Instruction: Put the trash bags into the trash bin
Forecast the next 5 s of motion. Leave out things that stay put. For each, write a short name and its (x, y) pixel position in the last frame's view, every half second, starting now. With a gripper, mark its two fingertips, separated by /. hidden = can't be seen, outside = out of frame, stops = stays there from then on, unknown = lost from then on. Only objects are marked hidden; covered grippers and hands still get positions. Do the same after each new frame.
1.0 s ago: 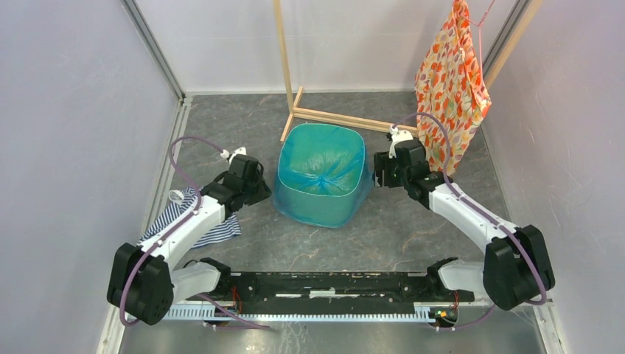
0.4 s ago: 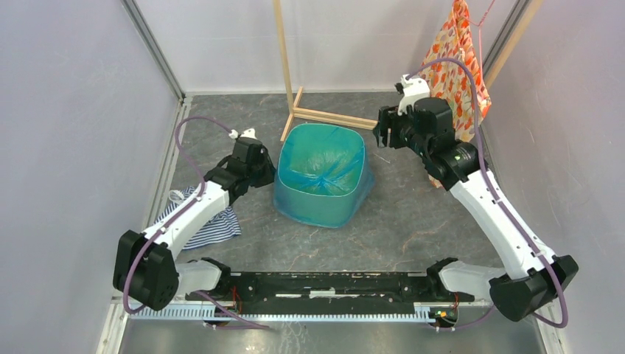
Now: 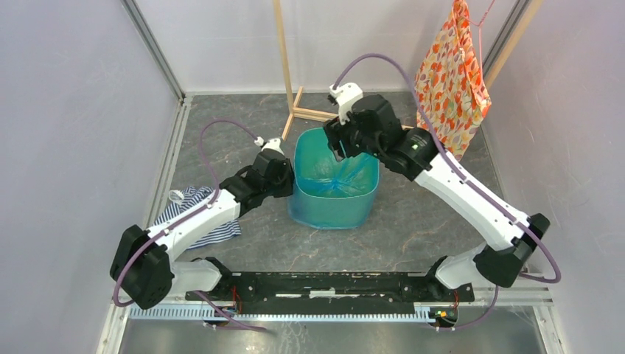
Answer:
robot's left gripper: (293, 186)/(299, 185) (283, 187)/(289, 185) (281, 191)/(286, 190) (285, 194)/(288, 194) (286, 194)/(289, 194) (286, 193)/(289, 193) (285, 192)/(289, 192) (282, 189)/(286, 188) (270, 181)/(277, 180) (282, 185)/(282, 185) (296, 201)/(296, 201)
robot's right gripper: (330, 144)/(348, 132) (330, 176)/(348, 162) (331, 191)/(349, 178) (333, 194)/(351, 181) (336, 197)/(353, 183) (337, 199)/(353, 185) stops

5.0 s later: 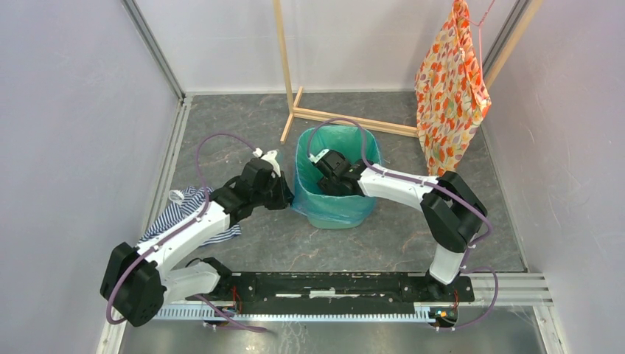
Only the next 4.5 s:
robot's left gripper: (296, 200)/(296, 200) (294, 194)/(294, 194) (292, 193)/(292, 193) (278, 180)/(286, 179) (267, 157)/(286, 155) (260, 146)/(287, 146) (256, 147)/(283, 146) stops
robot's right gripper: (341, 199)/(356, 185) (339, 197)/(355, 183) (336, 190)/(353, 175) (332, 176)/(353, 159) (335, 154)/(362, 136) (359, 156)/(389, 141) (372, 156)/(403, 144) stops

